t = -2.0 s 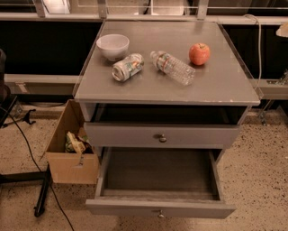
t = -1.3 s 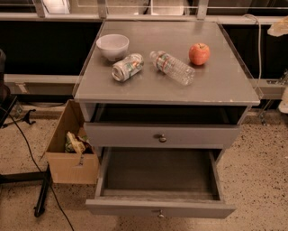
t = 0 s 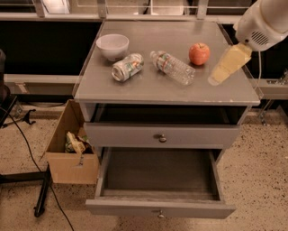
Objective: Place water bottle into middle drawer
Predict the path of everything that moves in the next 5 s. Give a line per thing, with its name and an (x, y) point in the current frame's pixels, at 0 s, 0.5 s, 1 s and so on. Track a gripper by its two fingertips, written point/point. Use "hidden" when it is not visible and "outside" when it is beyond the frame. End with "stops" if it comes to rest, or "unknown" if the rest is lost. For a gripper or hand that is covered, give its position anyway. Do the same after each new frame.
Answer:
robot gripper with yellow fingers: (212, 82)/(235, 27) (211, 81)/(237, 29) (209, 82)/(237, 32) (197, 83)/(226, 36) (187, 83)/(215, 39) (178, 83)/(205, 41) (170, 83)/(197, 43) (164, 83)/(190, 46) (160, 83)/(185, 48) (159, 82)/(183, 51) (159, 81)/(181, 53)

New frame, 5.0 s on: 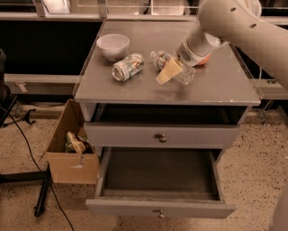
clear plastic water bottle: (173, 68) (173, 68) (173, 68) (173, 67) (173, 66) (175, 66) (180, 64) (196, 63) (213, 61) (218, 70) (224, 78)
robot gripper with yellow fingers: (159, 81)/(181, 53) (159, 80)/(181, 55) (161, 78)/(180, 57) (163, 78)/(176, 62) (166, 76)/(173, 65) (169, 76)/(175, 64) (174, 74)/(180, 62) (191, 73)/(198, 59) (209, 72)/(216, 56) (215, 81)/(221, 63) (220, 89)/(227, 70)

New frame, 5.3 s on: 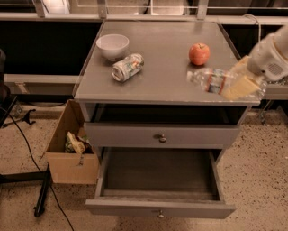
clear plastic water bottle: (227, 83) (232, 101) (238, 118) (235, 133) (232, 141) (229, 146) (219, 156) (208, 166) (202, 171) (198, 175) (192, 176)
robot gripper with yellow fingers: (224, 95)/(231, 74) (229, 113)/(236, 90) (234, 131)/(241, 106) (234, 149)/(236, 121) (232, 157)/(232, 129) (228, 162)/(227, 134) (220, 171)/(218, 145) (208, 179)/(207, 155) (201, 183)/(200, 161) (198, 186)/(196, 164) (191, 186)/(190, 166)

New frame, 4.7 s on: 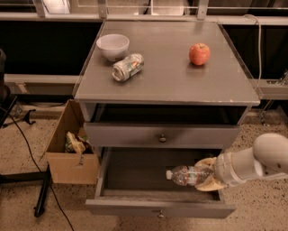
clear plastic water bottle: (196, 176) (189, 176) (182, 176) (177, 177) (171, 178) (167, 179) (164, 179) (165, 180) (166, 180) stops
robot gripper with yellow fingers: (196, 187)/(195, 166) (189, 186)/(188, 166) (181, 185)/(180, 166) (177, 186)/(175, 168) (171, 187)/(170, 169) (167, 187)/(165, 170) (165, 187)/(164, 170) (166, 188)/(165, 171) (167, 188)/(167, 171) (168, 189)/(169, 172) (169, 189)/(169, 172)

